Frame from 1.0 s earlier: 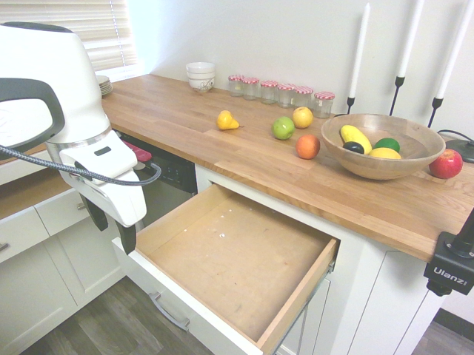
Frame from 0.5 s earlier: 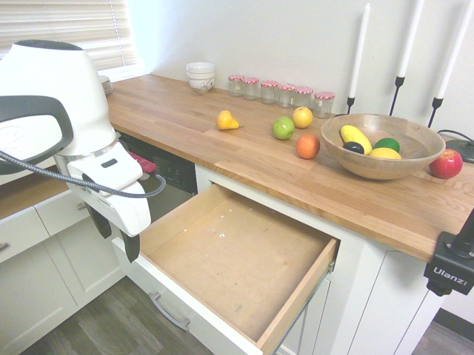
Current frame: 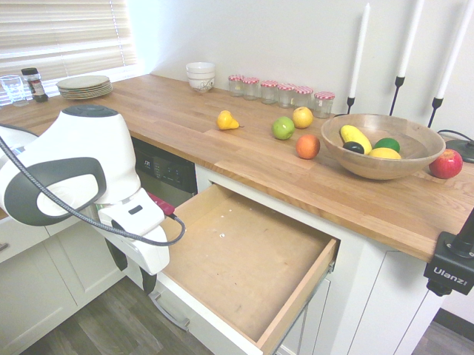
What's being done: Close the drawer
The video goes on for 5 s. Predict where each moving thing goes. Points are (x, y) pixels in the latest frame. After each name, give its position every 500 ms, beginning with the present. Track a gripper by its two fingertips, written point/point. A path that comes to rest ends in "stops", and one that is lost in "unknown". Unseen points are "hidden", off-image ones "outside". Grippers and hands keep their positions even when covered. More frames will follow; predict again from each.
white wooden drawer with metal handle: (225, 268) (225, 268) (225, 268) (225, 268) (225, 268) (225, 268) (225, 268) (229, 265) (239, 257) (254, 243) (270, 227)
gripper: (151, 291)/(128, 271) (159, 321)/(136, 299) (162, 341)/(140, 317) (171, 333)/(148, 311) (170, 334)/(149, 314) (167, 330)/(153, 317) (162, 323)/(160, 321) (162, 321)/(162, 321) (183, 300)/(183, 300) (204, 281)/(204, 281) (222, 260)/(222, 260)

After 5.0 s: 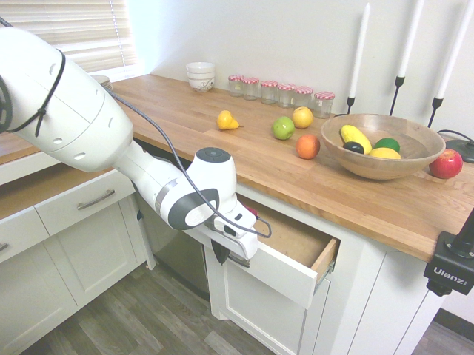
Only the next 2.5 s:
white wooden drawer with metal handle: (270, 227) (279, 220) (286, 213) (290, 209) stops
gripper: (222, 260)/(222, 260) (236, 250)/(236, 250) (243, 243)/(243, 243) (248, 238)/(248, 238) (248, 240)/(248, 240) (225, 259)/(225, 259)

